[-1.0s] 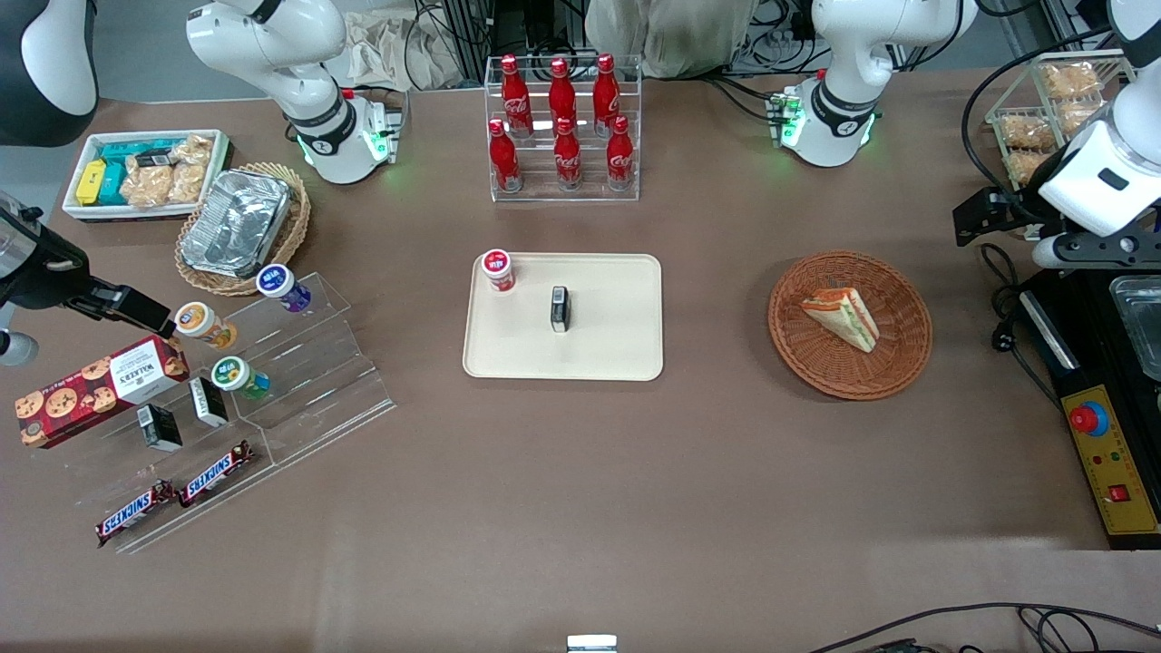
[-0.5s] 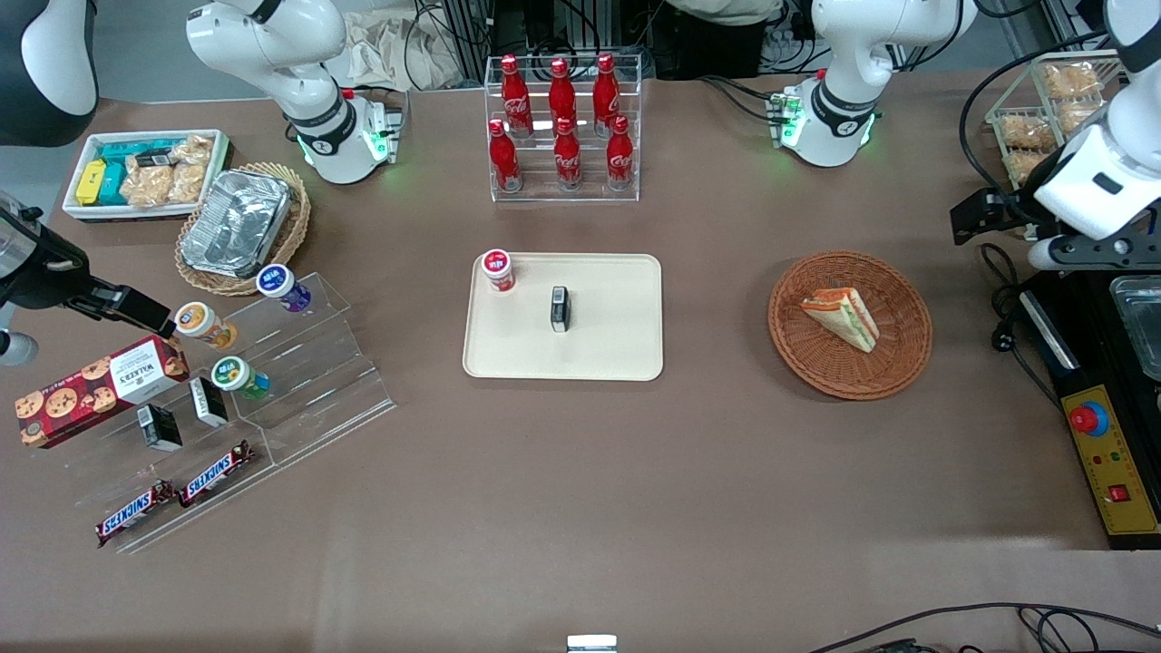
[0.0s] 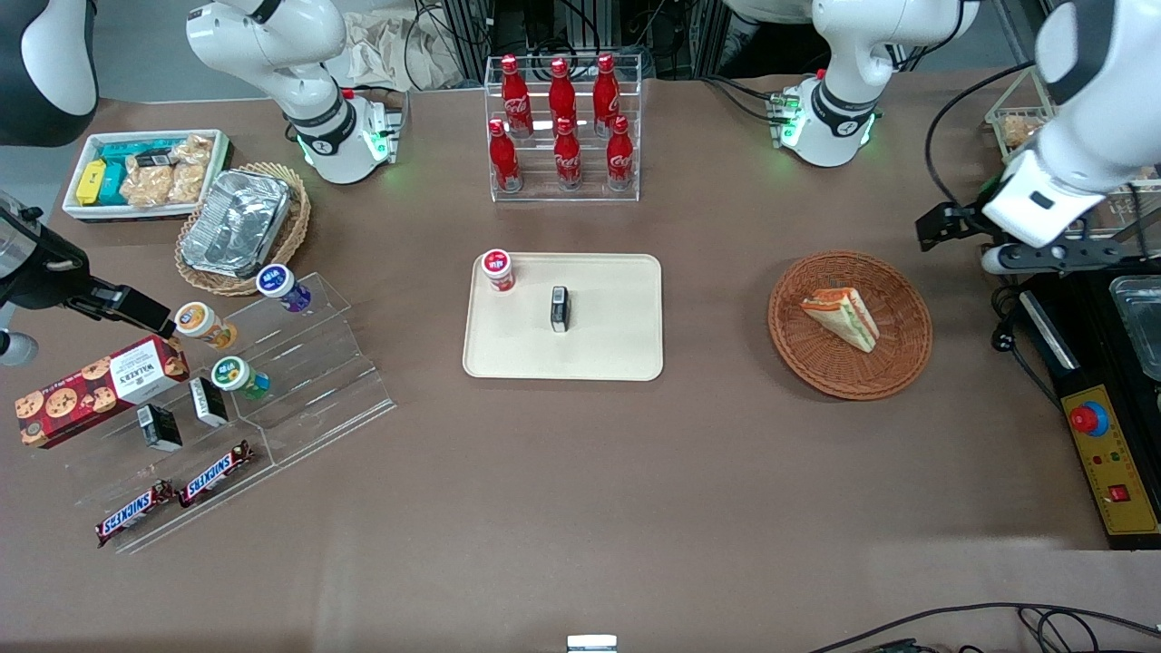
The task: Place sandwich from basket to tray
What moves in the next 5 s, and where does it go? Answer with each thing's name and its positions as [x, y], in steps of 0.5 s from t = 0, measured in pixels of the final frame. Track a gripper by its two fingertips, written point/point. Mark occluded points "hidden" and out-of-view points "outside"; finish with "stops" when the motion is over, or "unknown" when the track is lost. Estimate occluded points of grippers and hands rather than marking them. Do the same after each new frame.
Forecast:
wrapped triangular sandwich: [842, 317] [842, 317] [842, 317] [842, 317] [842, 317] [842, 317] [868, 311] [906, 290] [887, 274] [839, 264] [718, 280]
gripper: [926, 245]/[992, 241] [884, 266]/[933, 243] [861, 301]/[890, 264] [849, 328]/[872, 290] [837, 328]/[860, 291] [842, 322]/[853, 305] [868, 309]/[871, 305] [908, 285]/[913, 281] [927, 260]/[933, 257] [846, 244]/[853, 242] [712, 255]/[718, 253]

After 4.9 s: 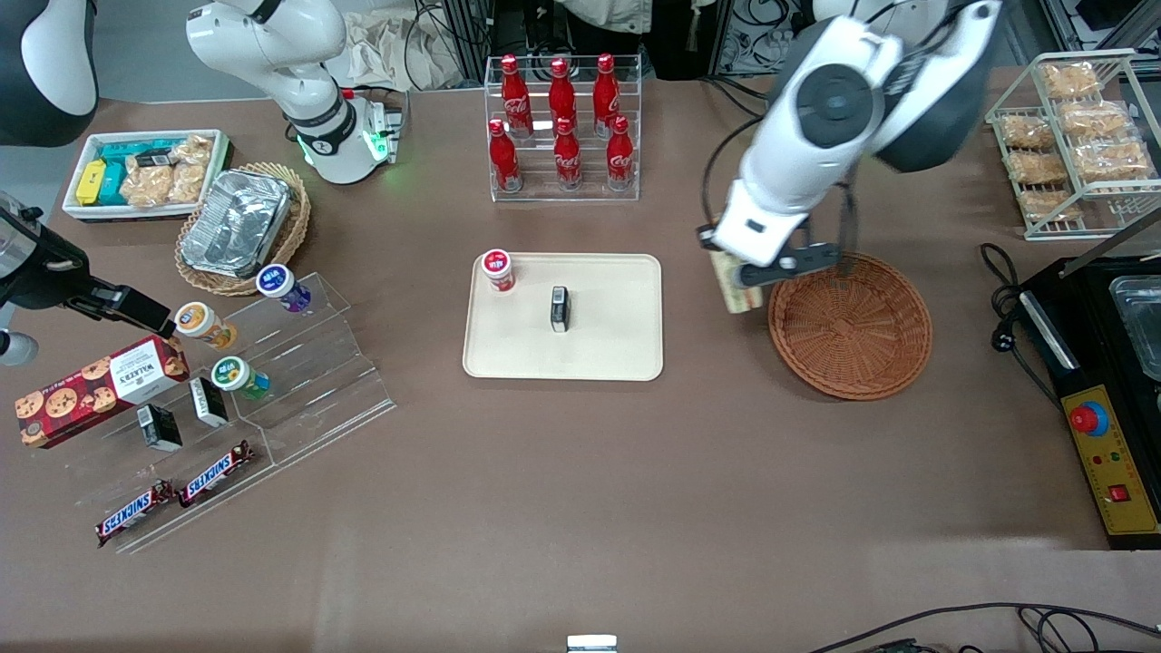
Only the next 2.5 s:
wrapped triangular sandwich: [735, 274] [662, 299] [630, 310] [636, 323] stops
gripper: [734, 250]/[741, 248] [654, 279]/[660, 278] [618, 293]/[624, 292] [632, 308]/[637, 308] [628, 319]/[656, 314] [674, 313]/[728, 299]

